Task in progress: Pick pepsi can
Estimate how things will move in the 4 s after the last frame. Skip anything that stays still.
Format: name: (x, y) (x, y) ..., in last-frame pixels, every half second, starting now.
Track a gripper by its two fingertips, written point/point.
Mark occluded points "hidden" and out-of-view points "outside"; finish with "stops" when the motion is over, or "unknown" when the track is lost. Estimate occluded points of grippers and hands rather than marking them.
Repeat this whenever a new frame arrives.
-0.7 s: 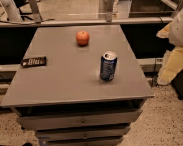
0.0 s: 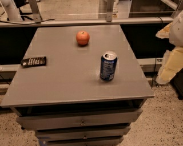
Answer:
blue pepsi can: (108, 66) (108, 66) (108, 66) (108, 66) (108, 66) (108, 66) (109, 63) (109, 58) (110, 53)
robot gripper: (159, 82)/(157, 35) (144, 81)/(147, 42) (130, 80)/(137, 48) (116, 75)/(126, 47) (107, 75)/(117, 47) (100, 76)/(109, 52) (98, 70)/(107, 50) (100, 61)/(107, 46) (102, 52)/(107, 42)

